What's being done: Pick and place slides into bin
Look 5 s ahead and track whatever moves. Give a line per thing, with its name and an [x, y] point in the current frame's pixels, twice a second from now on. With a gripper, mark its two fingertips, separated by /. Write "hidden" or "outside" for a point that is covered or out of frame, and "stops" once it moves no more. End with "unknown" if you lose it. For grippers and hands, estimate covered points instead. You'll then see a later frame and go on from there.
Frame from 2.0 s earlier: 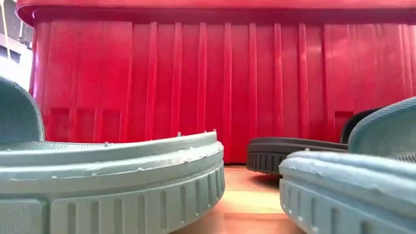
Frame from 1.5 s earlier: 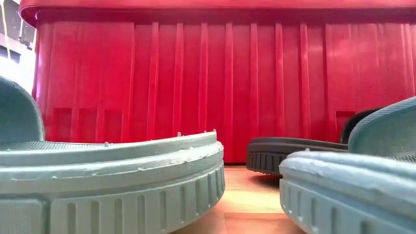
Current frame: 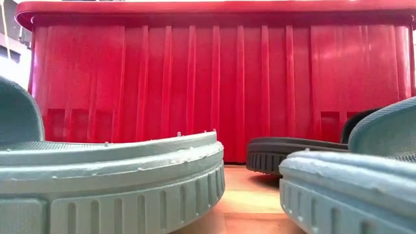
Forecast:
red plastic bin: [220, 81] [220, 81] [220, 81] [222, 80] [225, 79] [243, 80] [265, 71] [266, 81] stops
black robot gripper: outside outside outside outside outside outside [64, 99]/[71, 98] [68, 73]/[72, 72] [51, 72]/[55, 72] [42, 79]/[46, 79] [33, 86]/[38, 86]

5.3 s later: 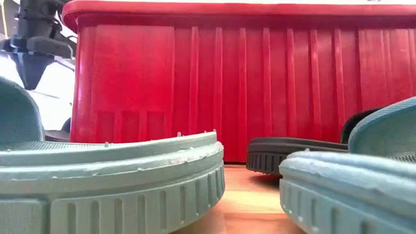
black slide sandal: [75, 133] [75, 133] [75, 133] [75, 133] [75, 133] [75, 134] [73, 120] [70, 102] [68, 87] hidden hidden
black robot gripper: [27, 90]/[33, 90] [38, 93]/[51, 92] [71, 110]/[91, 110] [76, 124]/[97, 124] [76, 130]/[96, 130] [80, 134]/[92, 134] [80, 121]/[90, 120] [80, 102]/[88, 101] [83, 83]/[91, 82] [100, 60]/[108, 59] [127, 45]/[135, 44]

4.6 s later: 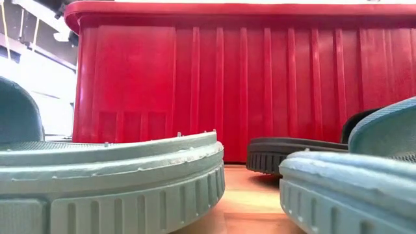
black robot gripper: [104, 55]/[112, 54] [133, 42]/[141, 41] [182, 36]/[191, 36] outside outside outside outside outside outside outside outside

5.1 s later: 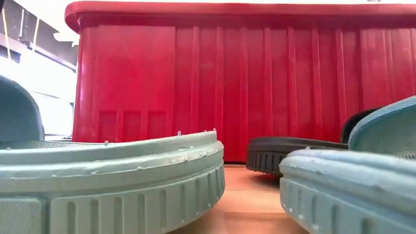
black slide sandal: [351, 147] [351, 147] [351, 147] [351, 147] [351, 147] [337, 146] [300, 142] [263, 96] [234, 60] hidden hidden
light blue slide sandal: [396, 179] [396, 179] [396, 179] [396, 179] [396, 179] [358, 179] [346, 179] stops
black robot gripper: outside outside outside outside outside outside [400, 127]/[411, 140] [380, 92]/[401, 100] [364, 64]/[394, 68] outside outside

